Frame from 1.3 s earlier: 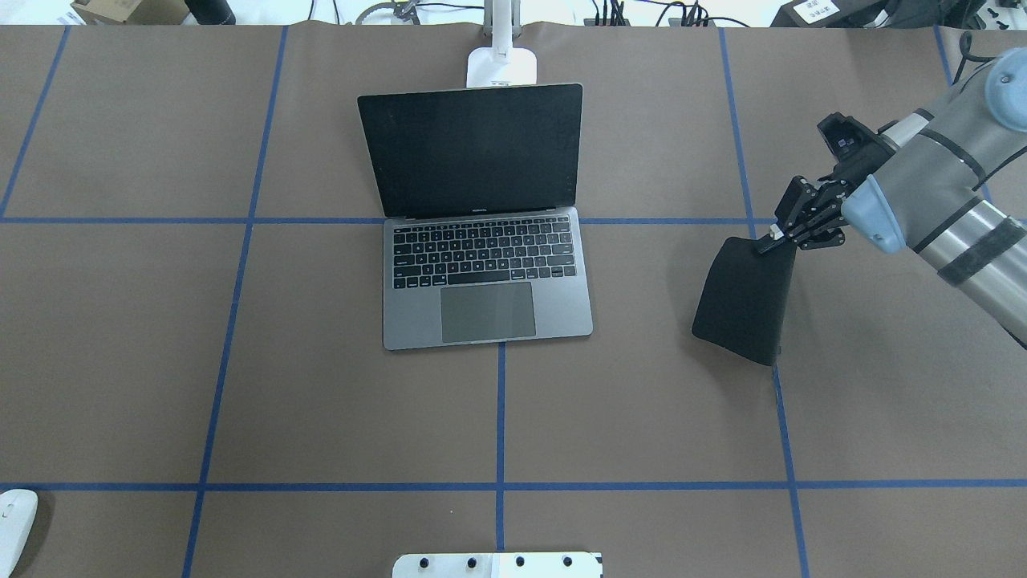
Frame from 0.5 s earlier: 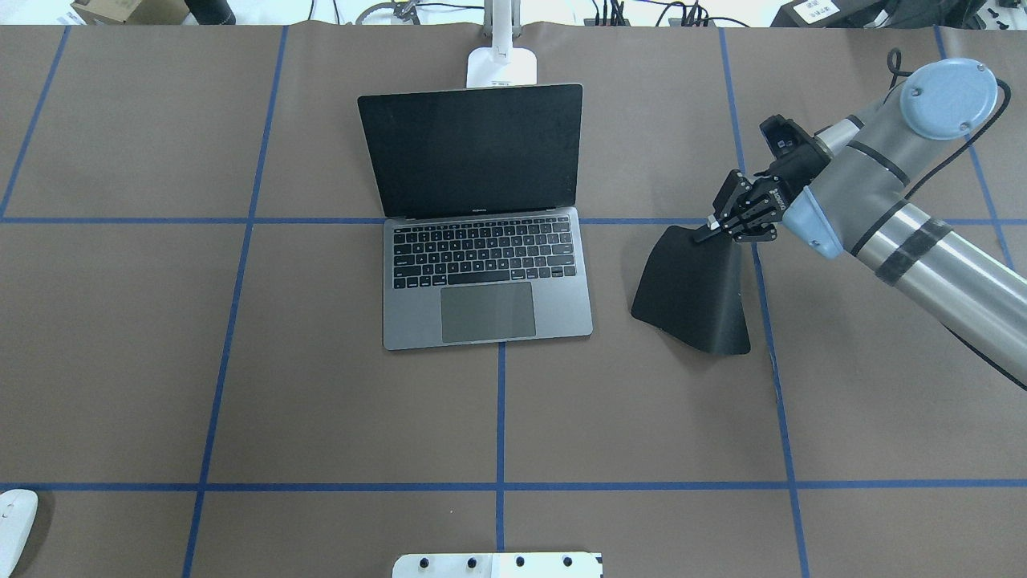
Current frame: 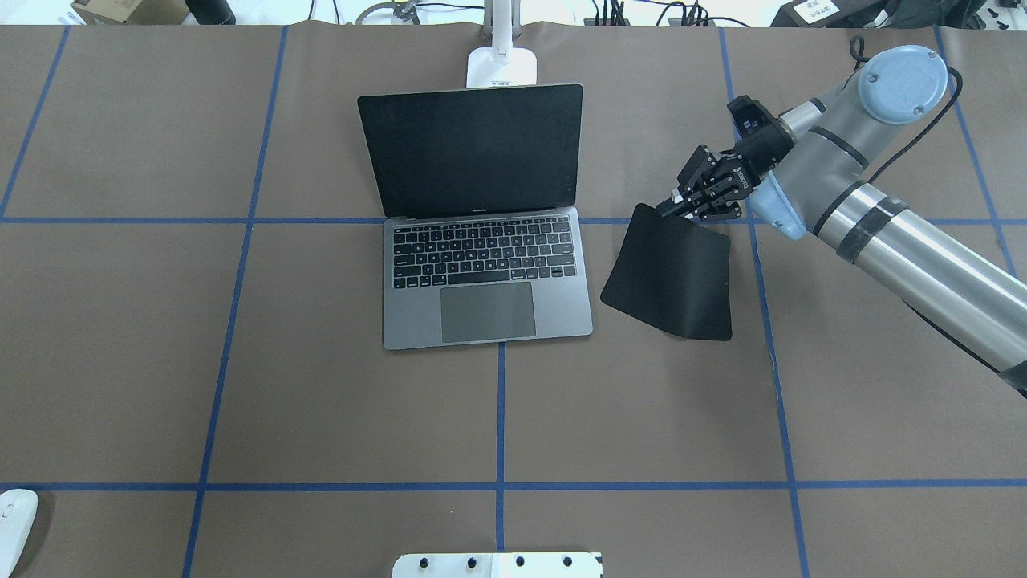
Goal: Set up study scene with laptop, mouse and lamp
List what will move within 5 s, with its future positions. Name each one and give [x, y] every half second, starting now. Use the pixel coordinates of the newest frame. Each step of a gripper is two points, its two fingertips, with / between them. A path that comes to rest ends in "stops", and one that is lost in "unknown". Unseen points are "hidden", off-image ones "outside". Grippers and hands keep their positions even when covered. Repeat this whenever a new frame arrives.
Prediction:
robot's right gripper: [656, 214]/[659, 220] [646, 168]/[665, 201] [662, 124]/[682, 166] [716, 121]/[737, 162] [803, 161]/[828, 198] [885, 178]/[922, 212] [1006, 204]/outside outside outside stops

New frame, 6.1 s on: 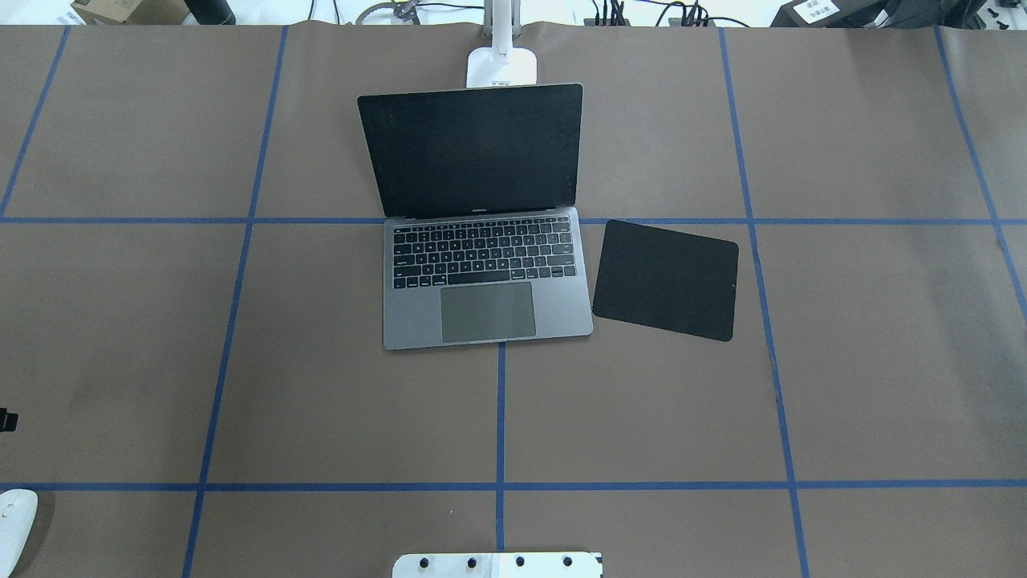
white computer mouse: [8, 533] [8, 533] [8, 533] [8, 533] [8, 533] [14, 533] [29, 530] [75, 520] [138, 503] [208, 480] [280, 451]
robot's left gripper: outside/[3, 427] outside/[12, 478] outside/[20, 513] outside/[29, 526] outside/[32, 532] outside/[29, 532] [7, 522]/[46, 527] [60, 509]/[97, 514] [121, 493]/[161, 498] [191, 469]/[231, 473] [258, 443]/[299, 447]

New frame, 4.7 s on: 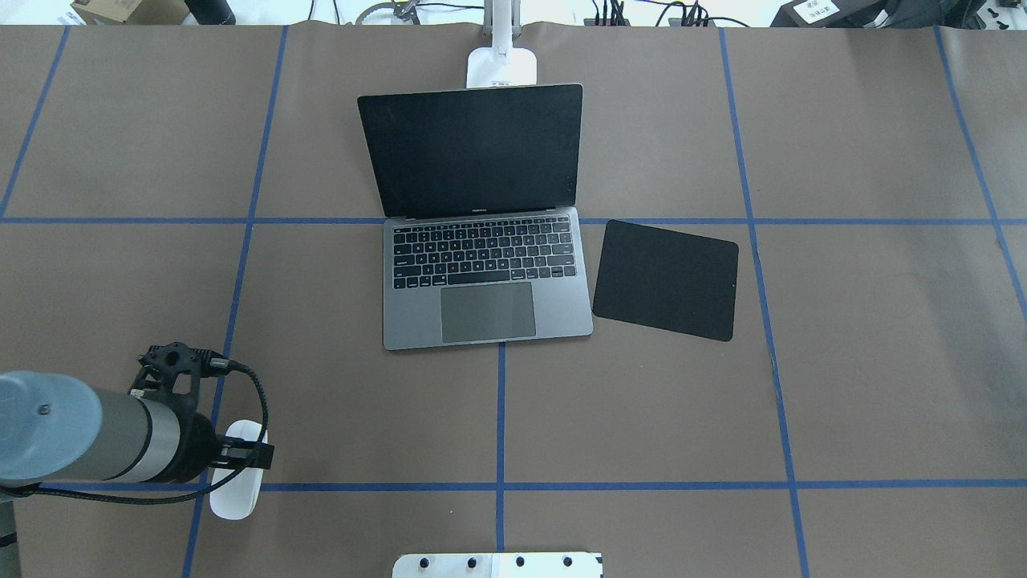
white computer mouse: [239, 470] [311, 436] [384, 401] [456, 371] [522, 341] [565, 307] [609, 273] hidden hidden hidden [644, 268]
robot's left gripper: [223, 457]/[263, 461] [286, 430]/[327, 434] [366, 388]/[408, 390] [437, 357]/[479, 359] [506, 332]/[549, 334] [551, 293]/[593, 296] [584, 263]/[625, 268] [601, 253]/[641, 260] [614, 250]/[652, 257] [619, 252]/[656, 257] [620, 256]/[657, 259]
robot's right gripper: outside outside outside outside outside outside [1015, 226]/outside [1008, 219]/outside stops

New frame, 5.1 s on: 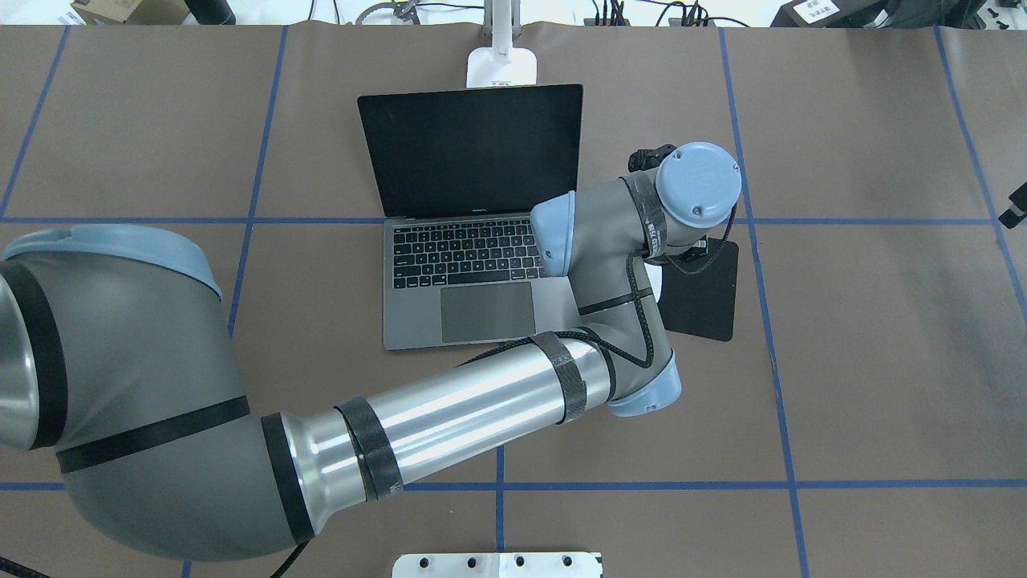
robot's left gripper: [620, 259]/[656, 261] [622, 264]/[658, 265] [622, 263]/[658, 263] [617, 262]/[666, 262] [625, 254]/[684, 254] [596, 247]/[659, 245] [455, 241]/[519, 244] [245, 216]/[307, 225] outside/[58, 222] outside outside
robot's right gripper: [1002, 223]/outside [1002, 223]/outside [1002, 223]/outside [1002, 224]/outside [1000, 222]/outside [998, 215]/outside [997, 205]/outside [991, 187]/outside [1000, 174]/outside outside outside

